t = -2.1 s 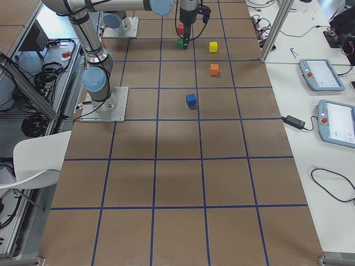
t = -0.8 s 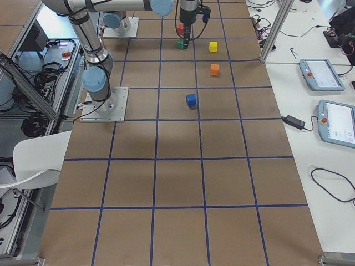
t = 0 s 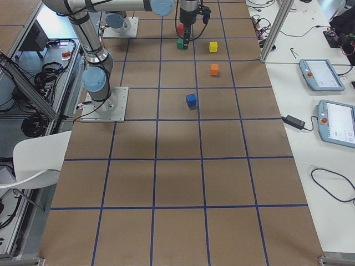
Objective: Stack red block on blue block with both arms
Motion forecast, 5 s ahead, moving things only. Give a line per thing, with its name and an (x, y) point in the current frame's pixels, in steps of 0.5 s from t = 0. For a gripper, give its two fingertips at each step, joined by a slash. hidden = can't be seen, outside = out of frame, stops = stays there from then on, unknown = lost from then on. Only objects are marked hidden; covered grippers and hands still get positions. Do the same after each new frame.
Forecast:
red block: (181, 29) (181, 29) (181, 29) (184, 27) (191, 25) (195, 34) (197, 45) (195, 52) (194, 54) (194, 56) (194, 57)
robot's left gripper: (186, 5)/(184, 11) (184, 17)/(180, 24) (181, 24)/(177, 31) (184, 26)/(182, 30) (191, 22)/(189, 25) (195, 29)/(195, 33) (195, 44)/(195, 49) (193, 51)/(194, 56) (193, 52)/(194, 58) (197, 36)/(199, 44) (197, 5)/(198, 11)
robot's right gripper: (186, 38)/(185, 49) (185, 39)/(185, 49) (185, 39)/(184, 49) (185, 39)/(184, 50) (186, 39)/(185, 50) (186, 39)/(185, 50) (186, 39)/(185, 50) (186, 39)/(185, 50) (186, 40)/(186, 51) (187, 42)/(187, 53) (192, 47)/(192, 58)

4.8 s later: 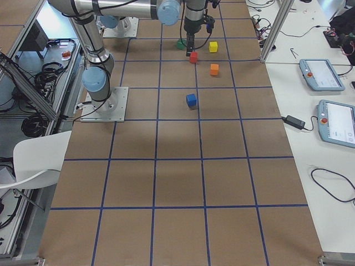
robot's left gripper: (199, 21)/(200, 27) outside outside outside outside stops
robot's right gripper: (189, 45)/(188, 56) (195, 47)/(196, 58) (203, 46)/(204, 57) (204, 46)/(207, 56) (204, 46)/(204, 55) (200, 47)/(200, 56) (198, 49)/(198, 58) (196, 50)/(196, 60) (195, 51)/(194, 61) (194, 54)/(193, 61) (197, 52)/(196, 58)

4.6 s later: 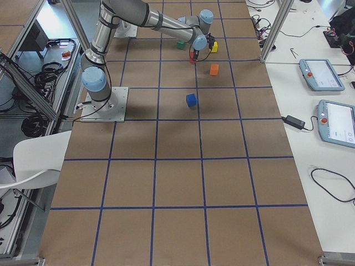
red block: (194, 57) (198, 56) (202, 55) (205, 56) (199, 68) (196, 77) (194, 84) (193, 90) (192, 92) stops
robot's right gripper: (194, 55)/(194, 61) (198, 50)/(198, 56) (205, 46)/(204, 51) (206, 52)/(205, 58) (198, 63)/(199, 70) (196, 77)/(197, 84) (195, 85)/(197, 92) (194, 87)/(196, 94) (193, 89)/(195, 96) stops

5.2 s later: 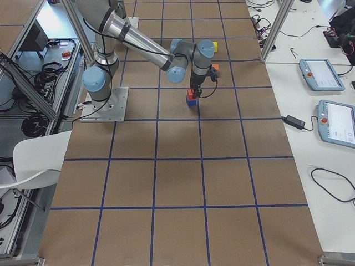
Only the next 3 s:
robot's right gripper: (192, 91)/(194, 98) (191, 92)/(193, 98) (191, 88)/(194, 99) (196, 82)/(199, 94) (197, 62)/(199, 74) (194, 45)/(196, 56) (193, 41)/(194, 52)

